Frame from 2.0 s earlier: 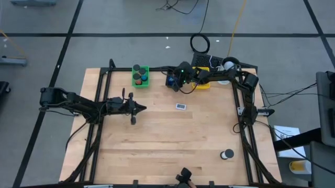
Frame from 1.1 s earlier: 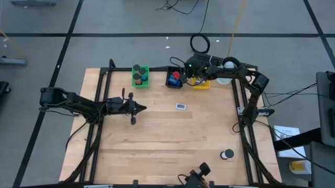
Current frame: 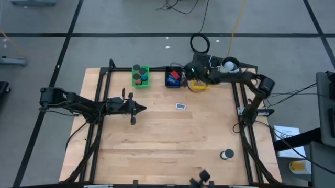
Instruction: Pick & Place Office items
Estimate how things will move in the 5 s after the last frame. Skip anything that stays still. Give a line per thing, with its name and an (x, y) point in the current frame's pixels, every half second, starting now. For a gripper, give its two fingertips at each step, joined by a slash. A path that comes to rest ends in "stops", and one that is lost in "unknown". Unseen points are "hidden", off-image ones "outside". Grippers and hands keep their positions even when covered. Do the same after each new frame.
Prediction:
small pink and white bottle: hidden hidden hidden hidden hidden hidden hidden hidden hidden (141, 106) (164, 110)
robot's left gripper: (147, 108)/(147, 109) (150, 115)/(150, 115) (127, 113)/(129, 119) (118, 105)/(124, 112) (119, 105)/(124, 110) (119, 106)/(124, 110) (117, 107)/(123, 111) (117, 108)/(122, 112) (119, 108)/(123, 112) (141, 101)/(144, 105) (173, 109)/(174, 114)
robot's right gripper: (184, 72)/(184, 72) (191, 83)/(191, 83) (196, 82)/(196, 82) stops

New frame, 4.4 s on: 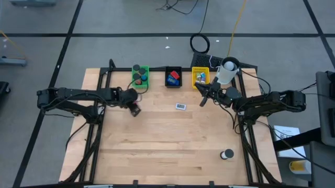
small pink and white bottle: (137, 105) (160, 109) (178, 112) (179, 113) (180, 114) (180, 114) (180, 114) (180, 114) hidden hidden hidden
robot's left gripper: (132, 103)/(136, 107) (168, 107)/(170, 112) (179, 110)/(180, 115) (177, 110)/(178, 117) (165, 113)/(165, 118) (150, 112)/(150, 113) stops
robot's right gripper: (195, 83)/(195, 83) (195, 84)/(195, 84) (195, 84)/(195, 84) (195, 84)/(195, 84) (193, 87)/(193, 87) (186, 93)/(186, 93) (182, 105)/(183, 102) (180, 117)/(179, 109) (180, 118)/(179, 111) (180, 118)/(179, 113) (180, 119)/(179, 114)

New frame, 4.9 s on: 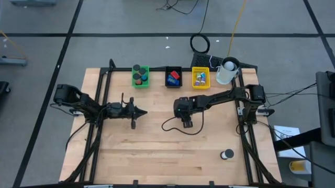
robot's left gripper: (148, 113)/(148, 113) (148, 112)/(148, 113) (148, 112)/(148, 113) (148, 112)/(148, 113) (148, 112)/(148, 113) (148, 112)/(148, 113) (147, 112)/(147, 113) (147, 113)/(147, 114) (151, 114)/(151, 115) (155, 121)/(155, 122) (156, 122)/(156, 123)
robot's right gripper: (180, 118)/(179, 113) (180, 117)/(179, 113) (199, 84)/(203, 82) (201, 82)/(205, 80) (201, 83)/(204, 81) (200, 83)/(204, 80) (199, 86)/(200, 85) (197, 101)/(197, 101) (206, 117)/(206, 117) (223, 131)/(223, 131) (233, 148)/(237, 143)

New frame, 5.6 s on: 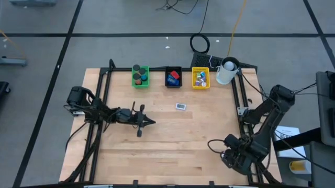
white bottle with black cap: (227, 154) hidden hidden hidden (210, 143) (182, 118) (168, 108) (166, 110) (167, 110) hidden hidden
robot's left gripper: (156, 122)/(156, 123) (156, 122)/(156, 123) (156, 122)/(156, 123) (155, 122)/(155, 122) (149, 114)/(149, 114) (148, 111)/(148, 112) (144, 110)/(144, 111) (143, 110)/(143, 111) stops
robot's right gripper: (227, 155)/(235, 147) (227, 154)/(234, 146) (228, 156)/(234, 148) (225, 152)/(230, 147) (211, 145)/(213, 138) (184, 118)/(185, 111) (168, 108)/(168, 101) (167, 112)/(165, 106) (168, 114)/(166, 108) (166, 114)/(163, 104) (175, 114)/(173, 106)

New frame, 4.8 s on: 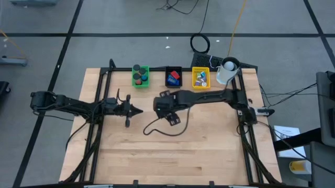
white bottle with black cap: hidden (167, 110) (167, 110) (167, 110) (167, 110) (167, 110) (164, 104) (157, 95) (148, 84) (144, 79) (143, 78)
robot's left gripper: (143, 111)/(143, 112) (146, 112)/(146, 112) (155, 105)/(157, 111) (164, 100)/(165, 111) (168, 100)/(169, 111) (169, 103)/(170, 111) (169, 100)/(170, 107) (147, 76)/(152, 82) (142, 72)/(147, 76) stops
robot's right gripper: (168, 115)/(165, 105) (181, 108)/(181, 106) (191, 103)/(191, 103) (191, 106)/(191, 105) stops

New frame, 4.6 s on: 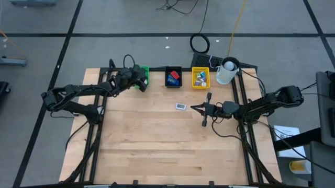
robot's left gripper: (142, 72)/(147, 76) (142, 70)/(147, 74) (143, 72)/(148, 76) (142, 74)/(148, 78) (142, 73)/(149, 79) (141, 73)/(148, 79) (144, 74)/(146, 76) (142, 74)/(143, 74) (141, 74)/(141, 74) (141, 83)/(142, 84) (139, 96)/(140, 97)

